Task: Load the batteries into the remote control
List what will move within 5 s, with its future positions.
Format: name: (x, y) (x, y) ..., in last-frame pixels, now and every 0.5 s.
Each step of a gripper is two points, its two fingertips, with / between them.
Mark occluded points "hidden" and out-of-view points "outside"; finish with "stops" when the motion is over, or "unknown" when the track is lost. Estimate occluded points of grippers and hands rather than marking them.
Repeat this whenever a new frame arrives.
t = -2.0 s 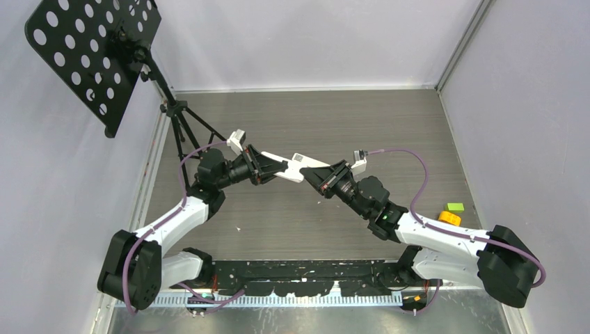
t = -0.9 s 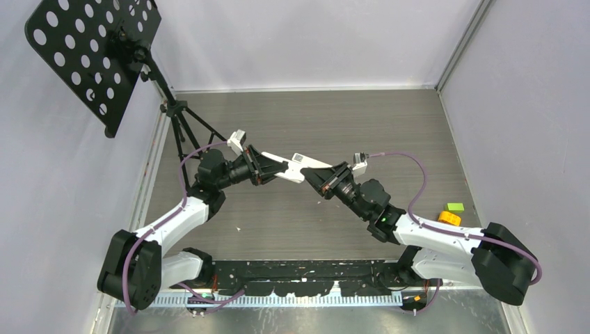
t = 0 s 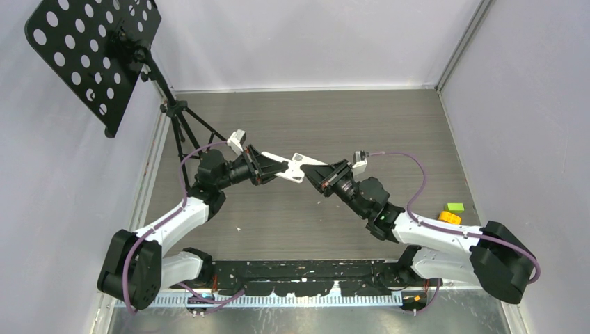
robot's right gripper: (302, 166)/(302, 167) (301, 166)/(301, 167) (299, 168)/(299, 169) (299, 168)/(300, 170) (304, 170)/(305, 174) (303, 174)/(306, 178) (297, 171)/(299, 174) (293, 168)/(295, 171) (294, 167)/(296, 170) (299, 171)/(301, 174) (303, 178)/(305, 180)

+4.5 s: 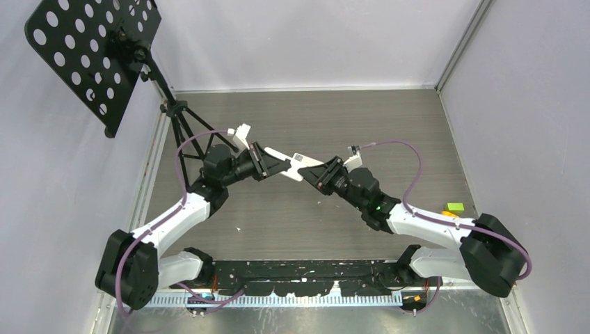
plain white remote control: (284, 164) (289, 169) stops
robot's left gripper: (290, 167)/(291, 166) (295, 172)/(297, 172) (299, 174)/(300, 173) (300, 175)/(300, 173) (299, 170)/(299, 168) (298, 170)/(298, 168) (298, 171)/(299, 169) (299, 171)/(299, 169) (299, 173)/(299, 172) (298, 170)/(299, 169) (295, 163)/(296, 162)
robot's right gripper: (299, 172)/(301, 174) (303, 178)/(305, 180) (302, 176)/(305, 180) (302, 179)/(305, 182) (306, 179)/(307, 180) (304, 177)/(306, 181) (308, 175)/(309, 179) (310, 178)/(311, 179) (310, 182)/(311, 183) (305, 178)/(306, 180) (301, 172)/(302, 174)

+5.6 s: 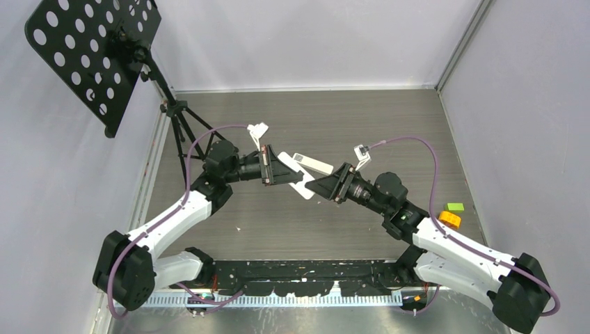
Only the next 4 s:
plain white remote control: (296, 175) (295, 183) (294, 186) (296, 184) hidden (364, 174) stops
robot's left gripper: (302, 178)/(303, 177) (301, 187)/(301, 187) (298, 189)/(298, 190) (297, 181)/(301, 185) (267, 175)/(287, 175) (262, 179)/(283, 179) (262, 179)/(283, 179) (250, 179)/(274, 179) (231, 183)/(258, 182)
robot's right gripper: (307, 183)/(311, 184) (304, 193)/(308, 191) (295, 197)/(295, 196) (299, 193)/(300, 192) (346, 176)/(351, 177) (371, 178)/(375, 178) (367, 184)/(371, 184) (355, 185)/(367, 186) (361, 171)/(386, 178)

